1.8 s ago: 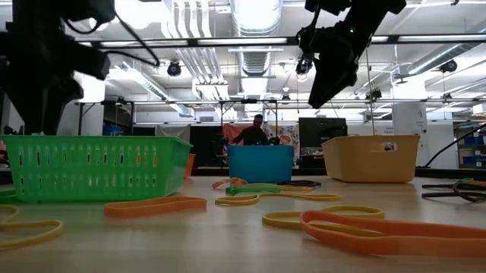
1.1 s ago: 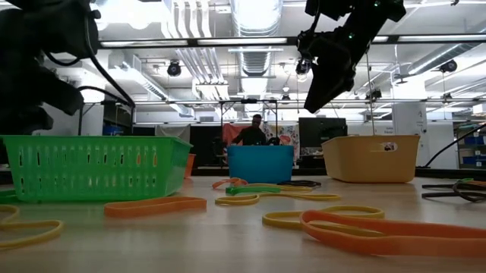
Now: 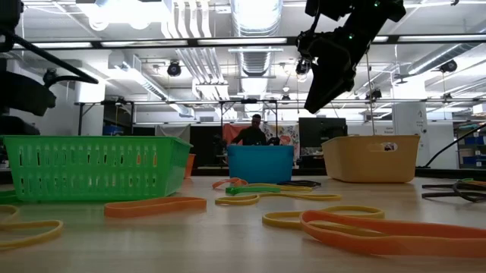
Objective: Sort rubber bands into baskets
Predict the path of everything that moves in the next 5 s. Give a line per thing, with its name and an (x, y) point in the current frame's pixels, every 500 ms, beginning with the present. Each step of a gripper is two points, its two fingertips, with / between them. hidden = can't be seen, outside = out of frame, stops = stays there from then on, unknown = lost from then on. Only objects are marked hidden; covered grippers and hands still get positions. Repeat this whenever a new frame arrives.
black rubber band: hidden hidden hidden hidden hidden hidden hidden hidden (20, 102) (6, 102) hidden
robot's left gripper: outside outside outside outside outside outside outside outside outside outside (16, 144)/(15, 144)

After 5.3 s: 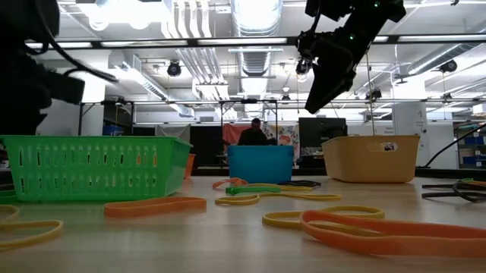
black rubber band: hidden hidden hidden (42, 112) (79, 99) (126, 82) (111, 113) hidden hidden hidden hidden
robot's left gripper: (25, 170)/(26, 171) (24, 187)/(25, 188) (25, 187)/(25, 187) (45, 116)/(45, 116) (101, 8)/(101, 8) (125, 29)/(125, 29) (113, 91)/(113, 91) (121, 92)/(118, 87) (130, 87)/(124, 82) (151, 46)/(143, 44) (159, 31)/(154, 25)
robot's right gripper: (308, 109)/(312, 111) (308, 109)/(312, 111) (309, 109)/(312, 111) (312, 114)/(315, 115) (312, 114)/(315, 116) (312, 114)/(314, 116) (311, 113)/(314, 115) (311, 113)/(314, 116) (311, 112)/(314, 116) (304, 99)/(308, 106) (317, 129)/(312, 132)

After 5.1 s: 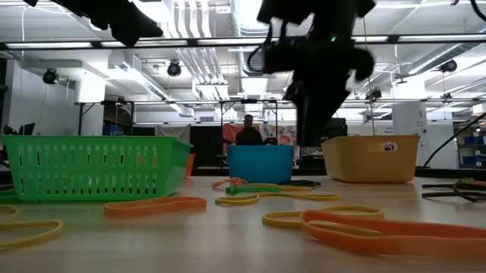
yellow rubber band: (278, 187) (278, 187) (278, 187) (273, 158) (255, 98) (240, 80) (243, 103) (241, 110) (252, 91) (256, 111) (257, 143)
robot's left gripper: (160, 33)/(156, 27) (154, 29)/(149, 24) (156, 37)/(152, 34) (153, 45)/(149, 43) (152, 44)/(149, 43) (159, 42)/(158, 41) (161, 42)/(161, 42) (161, 37)/(162, 37) (174, 47)/(175, 47) (181, 68)/(182, 68) (185, 83)/(186, 83)
robot's right gripper: (305, 144)/(300, 145) (286, 176)/(280, 174) (287, 195)/(285, 193) (278, 150)/(278, 150) (247, 54)/(247, 54) (238, 70)/(238, 70) (243, 87)/(243, 87) (246, 80)/(246, 80) (256, 62)/(256, 62) (261, 90)/(261, 90) (259, 115)/(260, 120)

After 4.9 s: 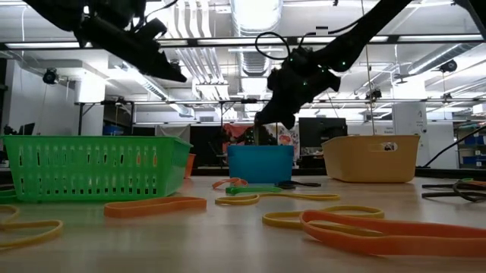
green rubber band: hidden hidden hidden hidden hidden hidden hidden hidden (401, 145) (350, 119) (361, 128)
robot's right gripper: (260, 116)/(260, 120) (268, 91)/(269, 100) (330, 71)/(334, 84) (438, 95)/(450, 102) outside outside outside outside (359, 102)/(359, 102) (341, 108)/(341, 108) (353, 120)/(354, 120)

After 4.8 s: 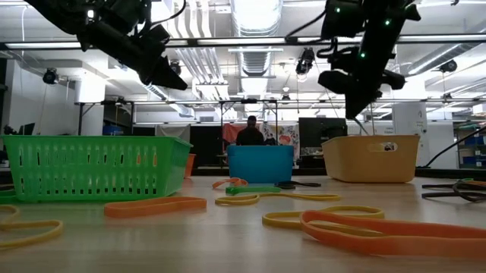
green perforated basket: (96, 168) (96, 168) (96, 168) (96, 168) (96, 168) (96, 168) (96, 168) (95, 167) (93, 158) (90, 157) (88, 167)
robot's left gripper: (185, 88)/(186, 87) (185, 88)/(186, 87) (187, 86)/(188, 85) (194, 70)/(194, 66) (190, 52)/(189, 47) (193, 57)/(191, 53) (220, 128)/(218, 128) (235, 150)/(233, 151) (237, 169)/(234, 173) (232, 178)/(230, 181) (233, 176)/(230, 180)
robot's right gripper: (350, 118)/(350, 118) (351, 121)/(356, 120) (346, 115)/(352, 114) (333, 89)/(335, 90) (374, 70)/(373, 75) (338, 84)/(336, 87) (334, 50)/(332, 54) (336, 44)/(335, 49) stops

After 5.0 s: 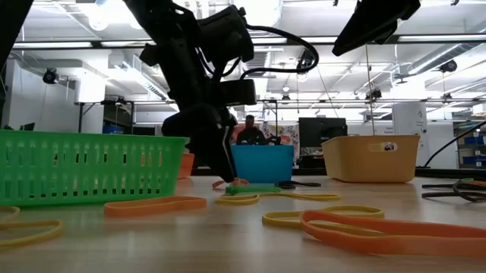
green perforated basket: (88, 167) (89, 167) (89, 167) (87, 167) (82, 167) (77, 168) (77, 168) (81, 168) stops
robot's left gripper: (233, 176)/(230, 180) (233, 178)/(230, 181) (219, 142)/(214, 143) (35, 105)/(30, 103) (44, 141)/(44, 141) (73, 117)/(73, 117) (118, 131)/(118, 131) (139, 150)/(139, 150) (136, 153)/(136, 153) (229, 105)/(229, 105) (242, 147)/(242, 147)

